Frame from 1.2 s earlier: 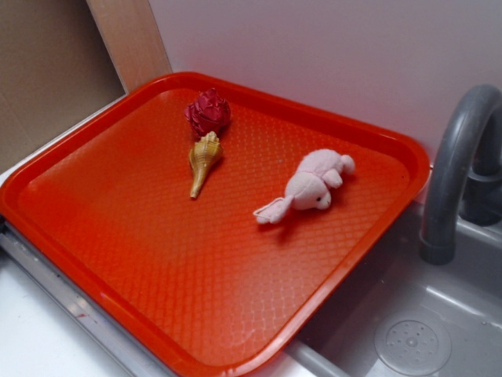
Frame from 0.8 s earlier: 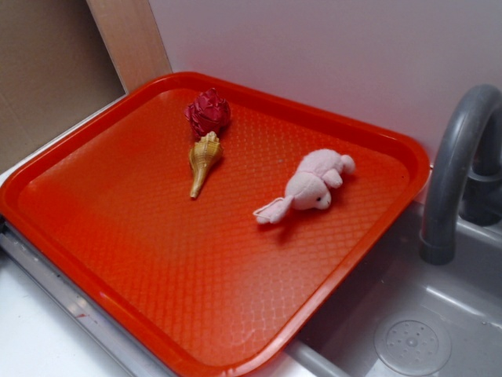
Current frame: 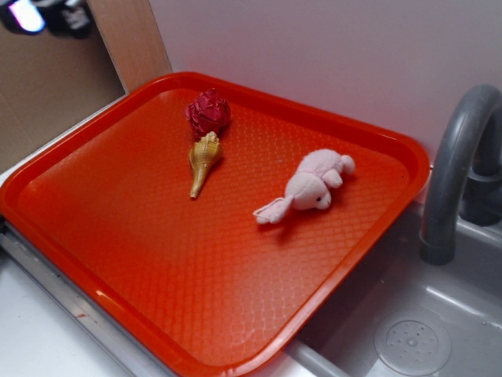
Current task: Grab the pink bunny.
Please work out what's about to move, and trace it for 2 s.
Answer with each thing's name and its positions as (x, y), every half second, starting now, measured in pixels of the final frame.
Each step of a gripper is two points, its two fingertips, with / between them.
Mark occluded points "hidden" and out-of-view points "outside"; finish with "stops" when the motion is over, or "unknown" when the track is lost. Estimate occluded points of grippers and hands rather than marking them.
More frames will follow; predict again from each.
pink plush bunny: (310, 185) (310, 184) (311, 183) (312, 179) (295, 175)
robot's right gripper: (47, 37)/(87, 41) (182, 91)/(226, 100) (273, 145)/(320, 164) (310, 176)/(355, 201) (307, 181)/(341, 202)

